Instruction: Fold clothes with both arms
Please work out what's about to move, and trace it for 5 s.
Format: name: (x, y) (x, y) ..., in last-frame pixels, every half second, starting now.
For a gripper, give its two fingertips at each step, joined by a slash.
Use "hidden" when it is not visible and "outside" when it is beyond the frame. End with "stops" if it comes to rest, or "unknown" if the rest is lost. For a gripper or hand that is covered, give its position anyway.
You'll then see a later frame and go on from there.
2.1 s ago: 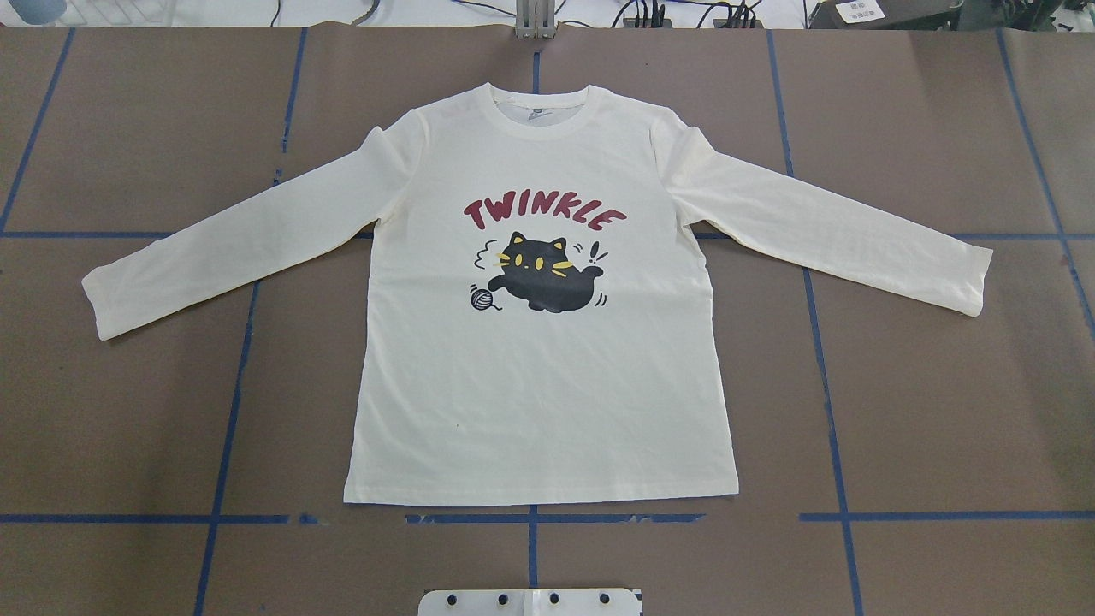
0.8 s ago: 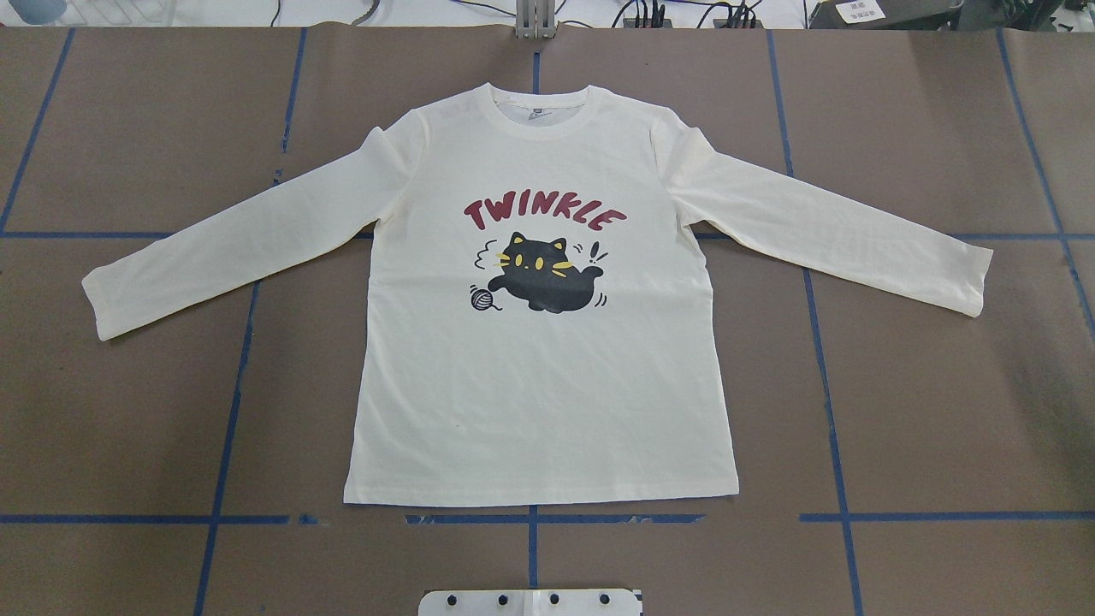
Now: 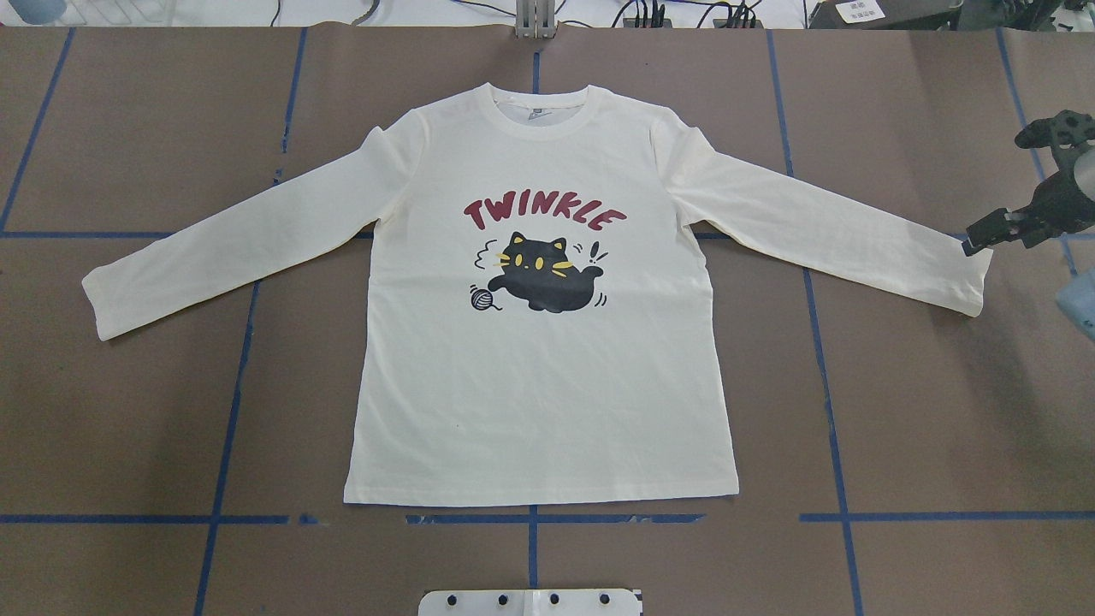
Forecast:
white long-sleeve cat-print shirt: (537, 287) (537, 287) (537, 287) (537, 287) (537, 287) (532, 287) (526, 287) (520, 287) (511, 289) (503, 293) (502, 293)
robot's right gripper: (966, 251)/(1022, 243) (955, 268)/(1010, 259) (952, 275)/(1006, 266) (950, 280)/(1000, 271) (955, 281)/(982, 276) (960, 271)/(961, 270) (932, 228)/(933, 228) (809, 154)/(810, 154) (617, 103)/(619, 104) (460, 179)/(462, 179) (402, 211)/(404, 211)

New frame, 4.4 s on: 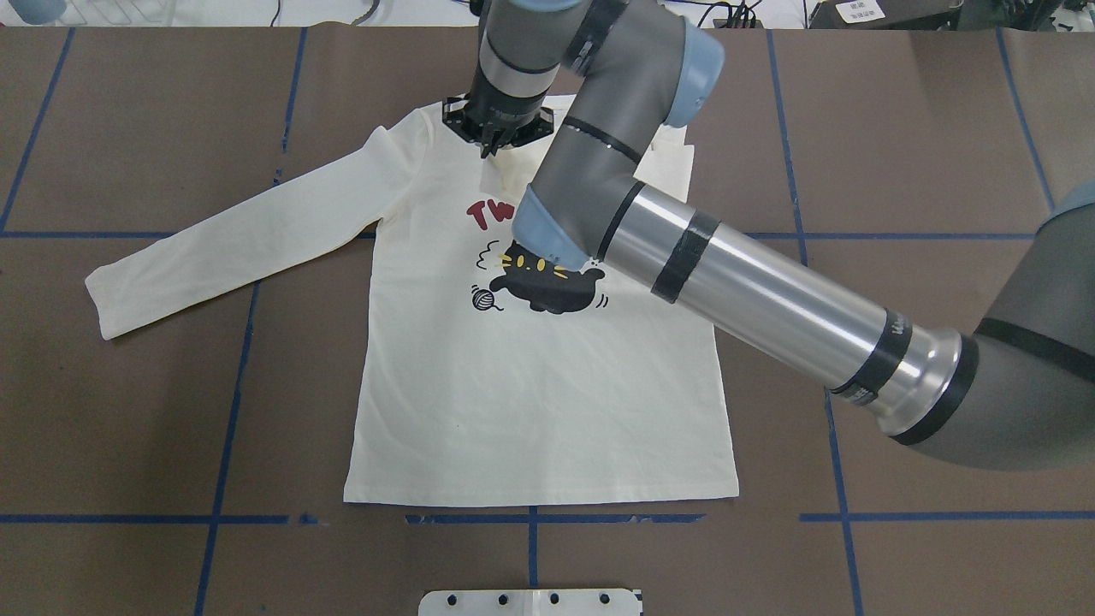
robot's left gripper: outside outside outside outside outside outside/(22, 232) (20, 294)/(87, 276) (43, 311)/(108, 293) (67, 302)/(129, 286) stops
robot's right gripper: (485, 155)/(487, 155) (413, 209)/(415, 209) (390, 224)/(402, 225) (369, 232)/(433, 234) (460, 218)/(526, 217) (658, 186)/(724, 171) (804, 181)/(869, 163) (848, 178)/(911, 160) stops

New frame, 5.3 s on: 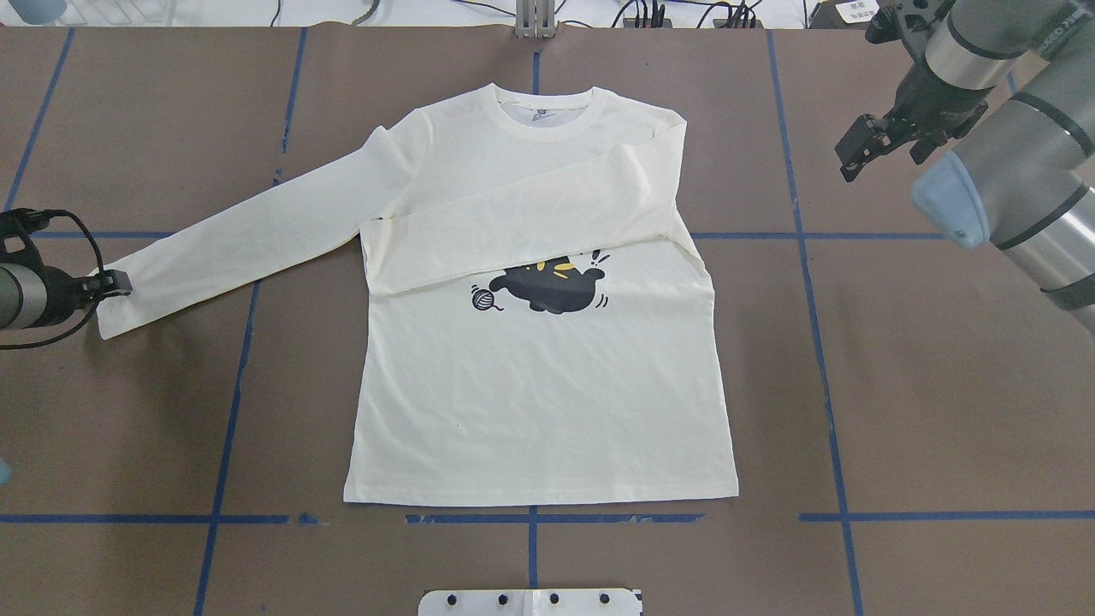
white long-sleeve cat-print shirt: (501, 294) (501, 294) (501, 294) (504, 294) (510, 294) (523, 294) (533, 299) stops
robot's left gripper: (78, 301)/(125, 289) (86, 300)/(122, 290) (114, 289)/(121, 287) (132, 287)/(133, 287) (195, 251)/(196, 251) (317, 191)/(318, 191) (464, 121)/(465, 120) (577, 147)/(578, 146) (644, 180)/(645, 179) (678, 234)/(708, 211) (621, 257)/(683, 229)
robot's right gripper: (847, 176)/(911, 160) (847, 176)/(910, 160) (847, 176)/(911, 160) (848, 177)/(912, 161) (850, 177)/(913, 161) (875, 177)/(940, 163) (936, 188)/(1003, 176) (943, 191)/(1011, 180) (942, 191)/(1009, 180) (935, 188)/(1001, 177) (912, 190)/(976, 182)

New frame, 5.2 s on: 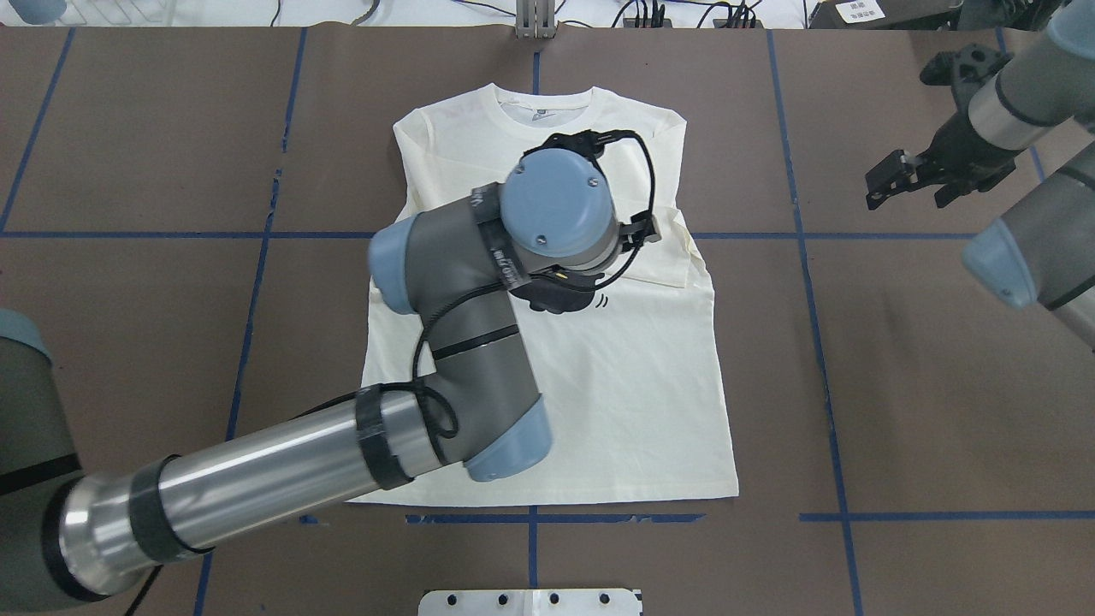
robot's left gripper: (568, 263)/(633, 243) (406, 285)/(476, 283) (376, 296)/(447, 295) (367, 303)/(438, 301) (367, 308)/(438, 305) (368, 309)/(439, 307) (366, 316)/(436, 313) (354, 394)/(421, 377) (350, 462)/(415, 438) (324, 487)/(388, 464) (327, 492)/(384, 472)
robot's right gripper: (873, 205)/(936, 202) (772, 299)/(834, 306) (722, 402)/(785, 411) (700, 467)/(765, 473) (701, 477)/(759, 482) (721, 480)/(731, 481) (721, 480)/(723, 480) (715, 481)/(717, 481) (714, 478)/(716, 478) (716, 471)/(718, 471) (717, 465)/(720, 465)

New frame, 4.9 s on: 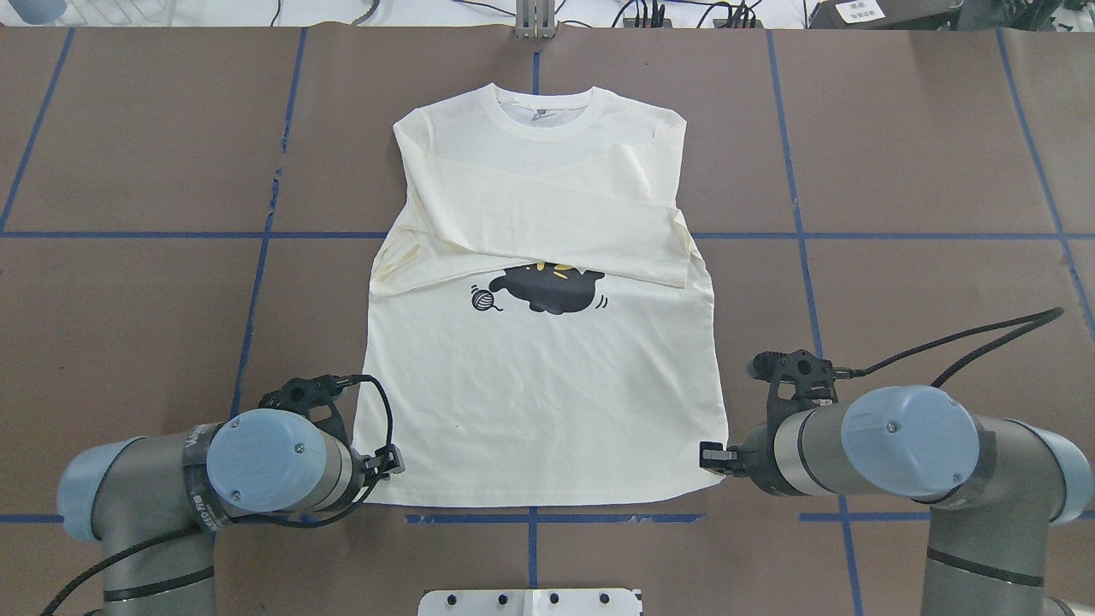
white long-sleeve cat-print shirt: (541, 303) (539, 306) (536, 313) (539, 331) (547, 384) (550, 374) (547, 320) (540, 297) (534, 276) stops
robot's left gripper: (326, 492)/(385, 471) (349, 487)/(370, 480) (364, 487)/(366, 486) (367, 513)/(369, 512) (378, 598)/(381, 598) (395, 545)/(398, 544) (375, 366)/(377, 366) (372, 257)/(374, 256) (366, 199)/(368, 198) stops
robot's right gripper: (717, 465)/(720, 465) (718, 462)/(720, 463) (722, 461)/(724, 461) (757, 475)/(759, 475) (793, 558)/(795, 558) (737, 460)/(740, 460) (720, 276)/(722, 277) (685, 175)/(687, 176) (682, 150)/(684, 150) (693, 152)/(695, 153) (696, 153)/(698, 154)

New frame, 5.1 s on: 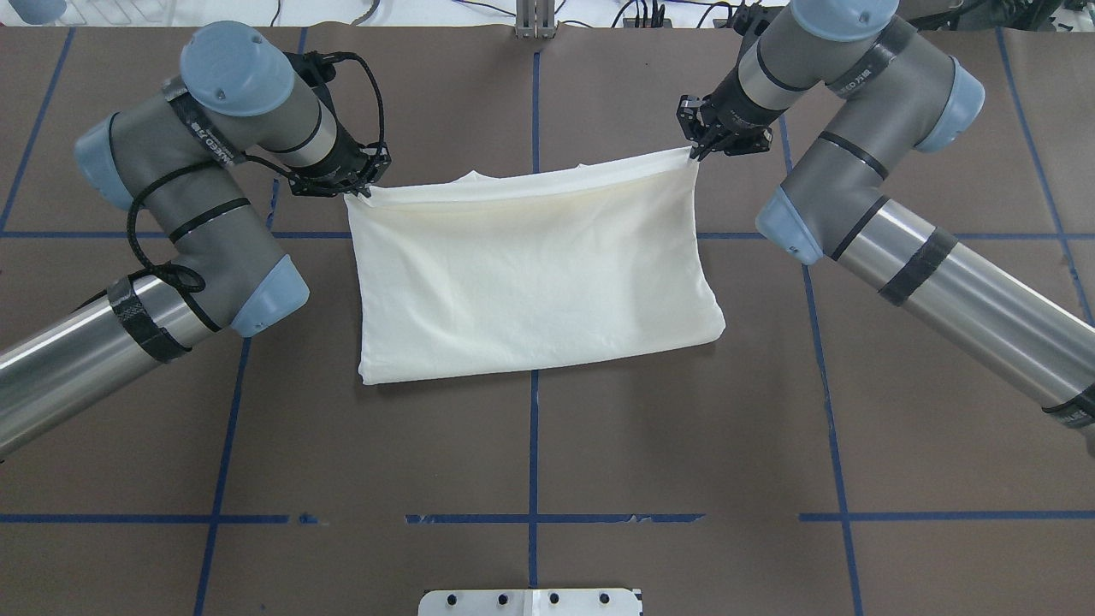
white long-sleeve cat-print shirt: (534, 270) (534, 274) (536, 275) (536, 275) (536, 275) (555, 293) (595, 328) (635, 362) (664, 396) (677, 429) (681, 438)
robot's left gripper: (363, 192)/(365, 192) (370, 190)/(372, 190) (352, 196)/(388, 185) (339, 196)/(399, 177) (341, 194)/(402, 175) (342, 194)/(402, 175) (346, 193)/(407, 172) (347, 194)/(408, 172) (350, 197)/(411, 174) (366, 217)/(427, 194) (431, 346)/(485, 317)
robot's right gripper: (694, 154)/(696, 155) (677, 169)/(679, 169) (676, 171)/(703, 180) (684, 196)/(740, 212) (681, 297)/(738, 304) (683, 319)/(722, 322) (710, 324)/(711, 325) (765, 410)/(766, 410) (790, 609)/(791, 609) outside (670, 467)/(735, 476)

